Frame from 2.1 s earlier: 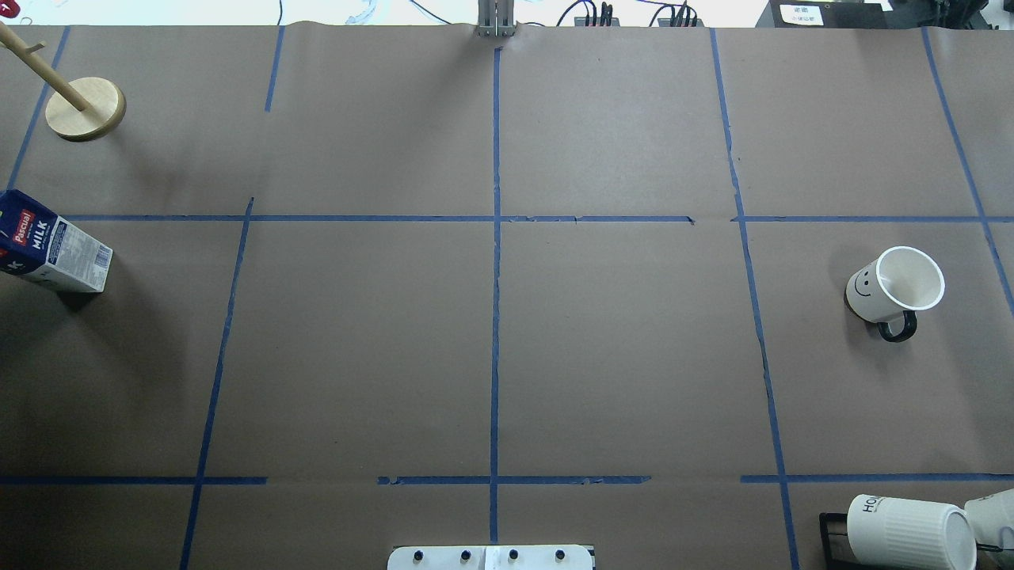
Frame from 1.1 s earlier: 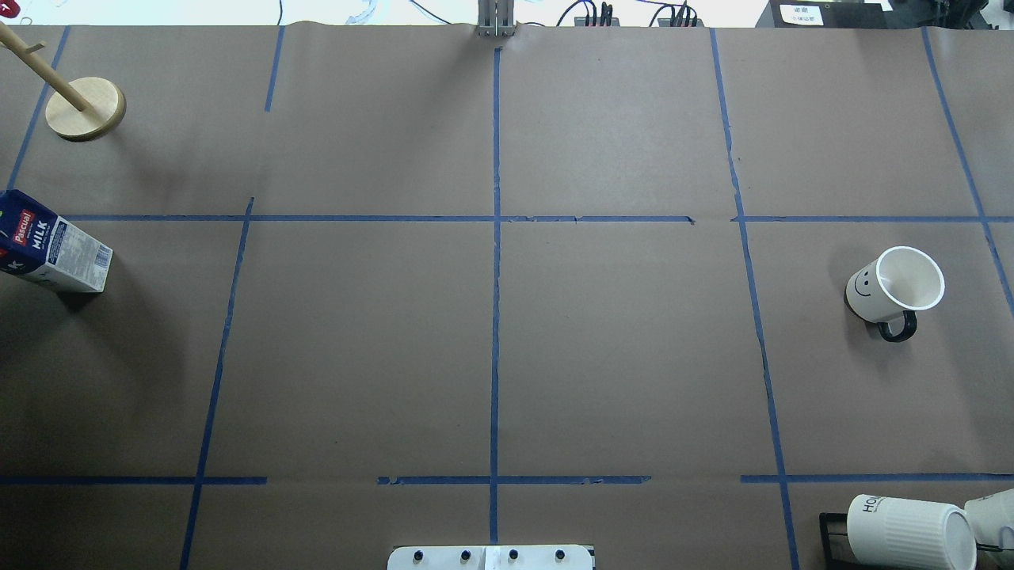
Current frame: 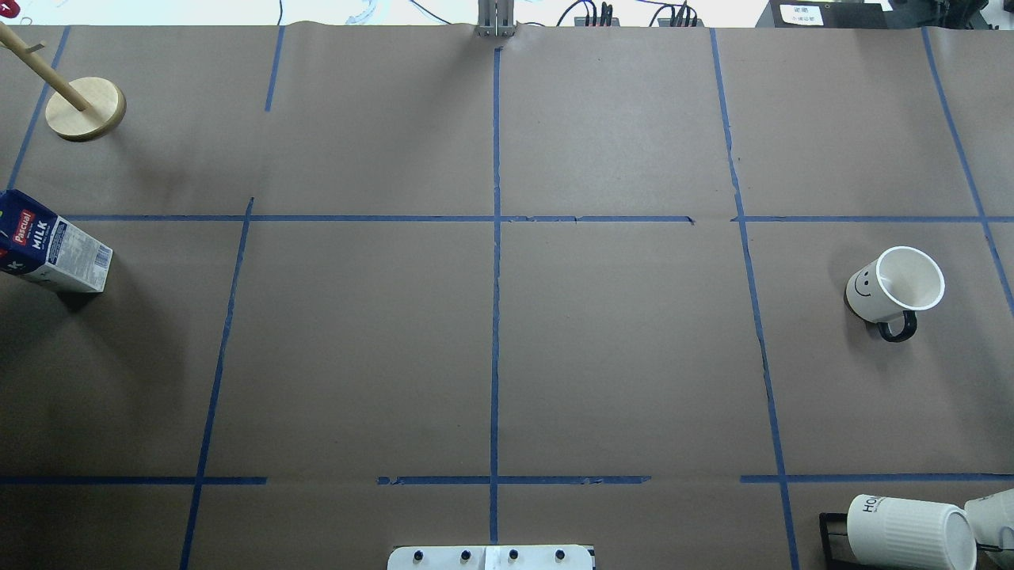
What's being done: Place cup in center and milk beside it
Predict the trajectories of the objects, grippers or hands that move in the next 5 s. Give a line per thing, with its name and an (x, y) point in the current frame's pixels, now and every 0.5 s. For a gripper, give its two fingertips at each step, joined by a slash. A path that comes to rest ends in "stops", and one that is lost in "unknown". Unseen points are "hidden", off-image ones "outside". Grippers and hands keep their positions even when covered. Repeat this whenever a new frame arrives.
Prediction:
white mug with black handle: (895, 288) (895, 288) (895, 288) (895, 288) (895, 288) (895, 288) (889, 286) (875, 264) (756, 246) (637, 227) (542, 215)
robot's right gripper: outside outside (947, 255)/(1009, 257) (917, 259)/(977, 261) (904, 269)/(963, 271) (904, 276)/(959, 277) (904, 281)/(920, 281) (902, 262)/(906, 262) (821, 232)/(825, 232) (653, 233)/(657, 234) (562, 224)/(566, 226)

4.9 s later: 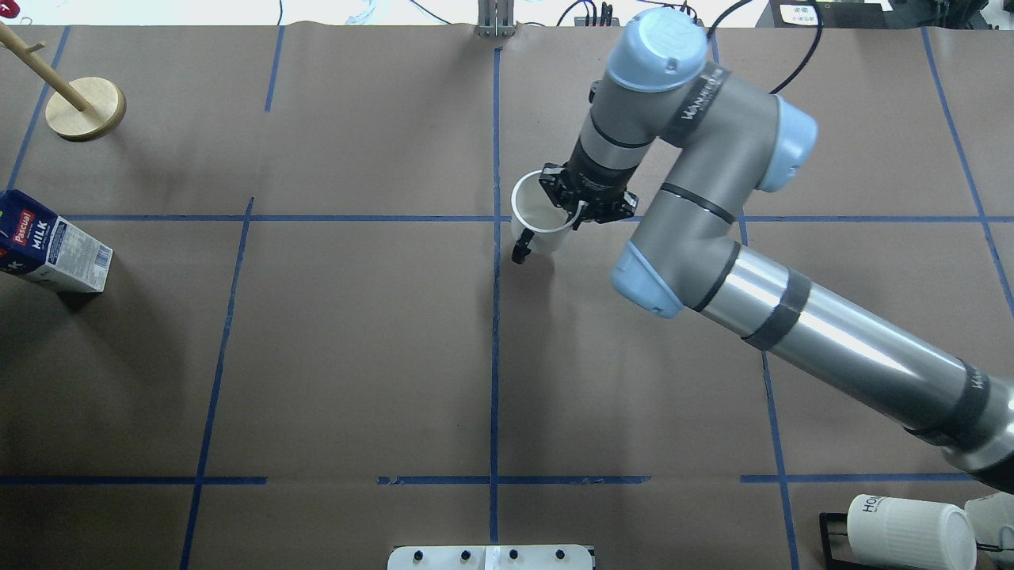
white mug with black handle: (543, 212) (537, 227) (531, 241) (528, 249) stops
robot's left gripper: outside outside outside outside outside outside outside outside outside/(20, 215) outside/(35, 211) outside/(39, 210)
robot's right gripper: (572, 223)/(576, 225) (543, 244)/(547, 246) (544, 252)/(549, 254) (534, 235)/(574, 250) (542, 192)/(600, 215) (594, 160)/(656, 184) (618, 149)/(682, 172) (635, 144)/(698, 168) (661, 137)/(725, 161) (675, 139)/(740, 162) (678, 137)/(743, 161)

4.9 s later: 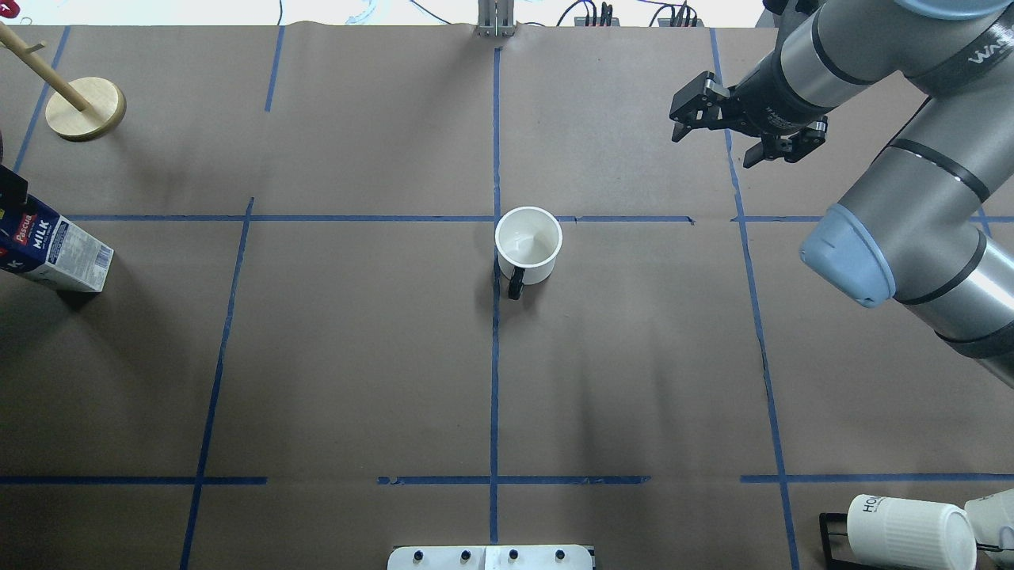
blue and white milk carton: (51, 245) (54, 245) (71, 223) (204, 213) (311, 210) (373, 217) (436, 225) (466, 227) stops
robot's left gripper: outside/(41, 208) (3, 220)/(31, 217) (16, 184)/(48, 181) (143, 156)/(175, 155) (322, 176)/(352, 173) (416, 192)/(445, 188) (446, 198)/(473, 194) (435, 198)/(485, 190) (421, 185)/(487, 173) (372, 162)/(444, 151) (210, 140)/(286, 139)
robot's right gripper: (677, 137)/(742, 160) (678, 137)/(743, 160) (710, 137)/(778, 157) (893, 155)/(961, 160) outside outside outside outside outside outside outside

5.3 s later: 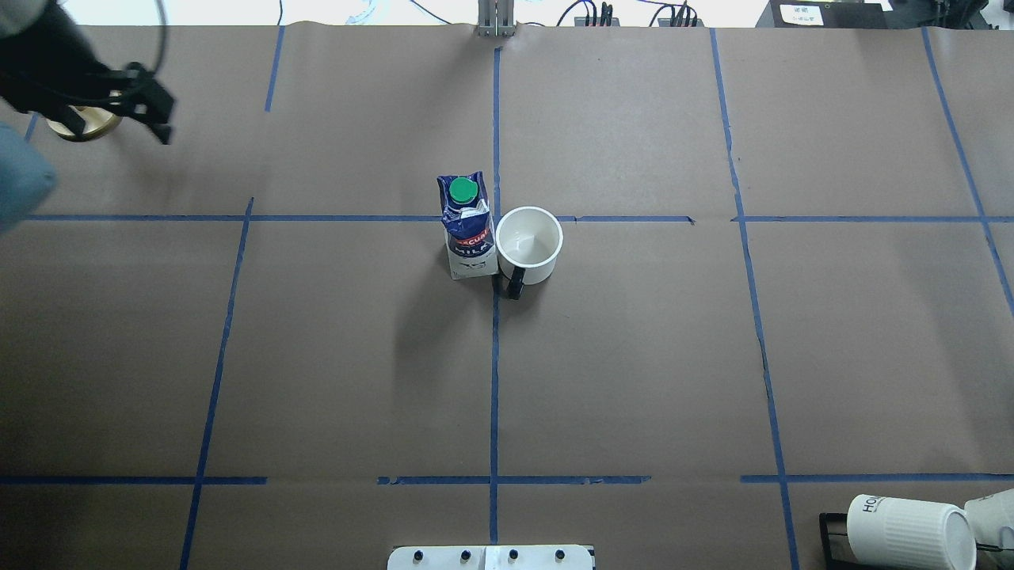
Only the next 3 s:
robot's left gripper: (90, 133)/(167, 139) outside outside outside outside stops

